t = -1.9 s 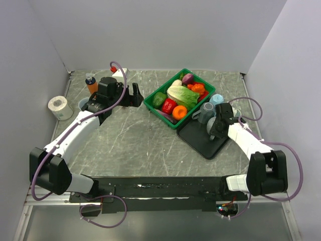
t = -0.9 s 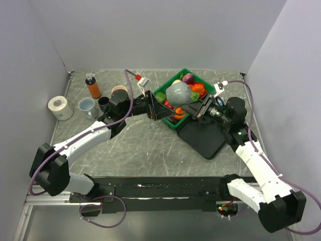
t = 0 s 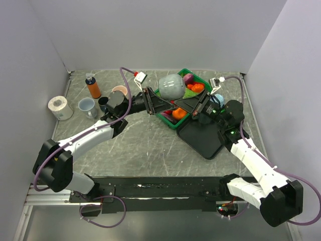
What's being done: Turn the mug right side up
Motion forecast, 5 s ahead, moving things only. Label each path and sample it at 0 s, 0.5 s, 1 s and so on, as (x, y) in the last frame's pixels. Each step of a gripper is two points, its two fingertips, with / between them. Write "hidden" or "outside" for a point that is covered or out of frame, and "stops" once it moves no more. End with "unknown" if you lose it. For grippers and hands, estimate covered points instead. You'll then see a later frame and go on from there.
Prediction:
round gray mug: (172, 88) (173, 88) (173, 91) (167, 93) (146, 89) (137, 81) (139, 82) (141, 88) stops
robot's left gripper: (174, 105)/(175, 106) (175, 105)/(175, 105) (174, 108)/(175, 108) (163, 104)/(165, 104) (141, 102)/(144, 102) (132, 87)/(135, 87) (138, 88)/(141, 87) (139, 95)/(142, 95) (140, 98)/(144, 97) (137, 95)/(150, 94) (140, 92)/(156, 93)
robot's right gripper: (174, 101)/(174, 102) (174, 102)/(174, 102) (173, 105)/(175, 105) (176, 109)/(184, 112) (178, 112)/(188, 115) (180, 114)/(191, 119) (183, 115)/(194, 120) (183, 115)/(194, 121) (182, 116)/(192, 122) (183, 117)/(193, 124) (196, 113)/(210, 120)

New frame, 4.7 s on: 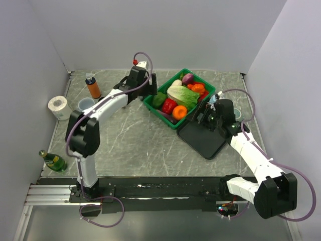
tall slate-gray mug: (205, 113) (205, 113) (205, 113) (205, 113) (205, 113) (205, 113) (205, 113) (204, 113) (197, 105) (184, 83) (181, 74)
robot's left gripper: (142, 91)/(156, 90) (136, 91)/(152, 95) (139, 94)/(153, 101) (140, 95)/(154, 101) (141, 94)/(154, 100) (141, 94)/(154, 100) (141, 95)/(154, 101) (141, 95)/(154, 101) (144, 96)/(156, 101) (158, 99)/(164, 102) (172, 94)/(172, 96)
robot's right gripper: (187, 117)/(199, 123) (200, 112)/(214, 121) (201, 109)/(211, 122) (198, 111)/(206, 124) (200, 116)/(206, 126) (202, 118)/(207, 123) (203, 118)/(203, 118) (199, 117)/(200, 118) (195, 111)/(197, 112) (182, 91)/(182, 92) (180, 85)/(180, 85)

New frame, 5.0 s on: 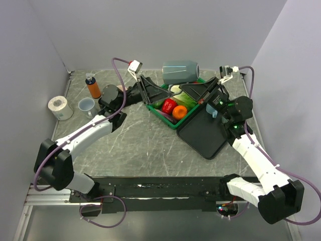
tall slate-gray mug: (181, 73) (179, 73) (170, 72) (156, 70) (142, 68) (112, 91) (97, 114) (91, 122) (87, 124) stops
robot's left gripper: (174, 93)/(173, 94) (176, 90)/(174, 88) (176, 89)/(175, 88) (175, 90)/(175, 89) (140, 81)/(142, 80) (108, 103)/(111, 103) (99, 126)/(102, 125) (92, 130)/(95, 128) (90, 134)/(92, 132) (87, 133)/(94, 128) (78, 127)/(93, 115)
robot's right gripper: (180, 85)/(180, 85) (179, 86)/(179, 86) (177, 86)/(178, 86) (174, 92)/(177, 89) (174, 101)/(185, 102) (177, 106)/(189, 111) (180, 108)/(192, 113) (181, 108)/(193, 114) (180, 111)/(192, 117) (180, 112)/(191, 118) (182, 112)/(195, 119)

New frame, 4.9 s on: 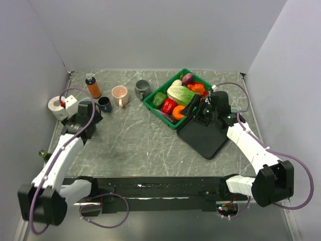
light blue faceted mug: hidden (215, 104) (215, 104) (215, 104) (215, 104) (216, 102) (218, 98) (201, 85) (173, 79) (158, 79) (156, 78)
robot's left gripper: (78, 129)/(93, 117) (93, 104)/(110, 99) (113, 107)/(127, 109) (113, 106)/(127, 108) (113, 106)/(127, 108) (113, 106)/(127, 108) (114, 106)/(128, 108) (123, 103)/(133, 105) (149, 102)/(152, 107) (153, 93)/(153, 96) (155, 92)/(155, 94)
robot's right gripper: (181, 112)/(193, 119) (205, 108)/(221, 115) (209, 110)/(224, 113) (210, 113)/(221, 113) (213, 110)/(219, 111) (215, 111)/(217, 111) (219, 108)/(221, 109) (206, 93)/(208, 94) (169, 89)/(170, 89) (157, 92)/(158, 91) (156, 90)/(157, 90)

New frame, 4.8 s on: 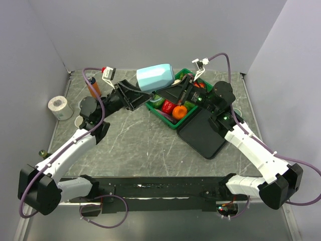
light blue faceted mug: (155, 79) (156, 77) (154, 75) (155, 77) (139, 86) (117, 109) (109, 119) hidden hidden hidden (105, 122)
robot's left gripper: (155, 92)/(154, 94) (155, 91)/(155, 92) (153, 89)/(153, 90) (149, 89)/(150, 89) (134, 96)/(136, 95) (115, 116)/(118, 115) (109, 124)/(112, 123) (107, 123)/(109, 122) (105, 126)/(108, 125) (100, 128)/(114, 121) (97, 112)/(113, 105)
robot's right gripper: (156, 91)/(157, 91) (155, 89)/(156, 89) (152, 88)/(153, 88) (146, 97)/(153, 93) (153, 103)/(165, 102) (167, 103)/(179, 106) (170, 104)/(182, 108) (174, 105)/(185, 109) (176, 104)/(187, 109) (179, 107)/(191, 113) (200, 104)/(215, 111)

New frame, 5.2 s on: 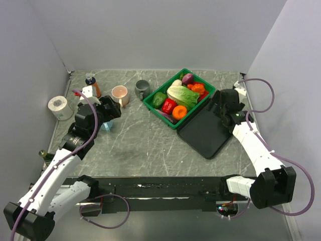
round green mug: hidden (232, 118) (232, 118) (232, 118) (232, 118) (231, 118) (220, 112) (200, 102) (174, 100) (146, 100) (144, 93)
robot's left gripper: (101, 108)/(119, 104) (108, 107)/(125, 107) (109, 107)/(126, 108) (109, 107)/(126, 108) (109, 107)/(126, 108) (109, 107)/(126, 108) (112, 108)/(129, 109) (131, 108)/(143, 110) (147, 110)/(155, 112) (147, 113)/(154, 111) (144, 113)/(152, 107)
robot's right gripper: (211, 107)/(227, 115) (225, 120)/(241, 128) (224, 127)/(235, 131) (229, 128)/(232, 129) (226, 127)/(232, 129) (227, 127)/(231, 128) (221, 120)/(224, 122) (207, 105)/(209, 107) (176, 106)/(176, 108) (153, 107)/(154, 110) (151, 100)/(151, 103)

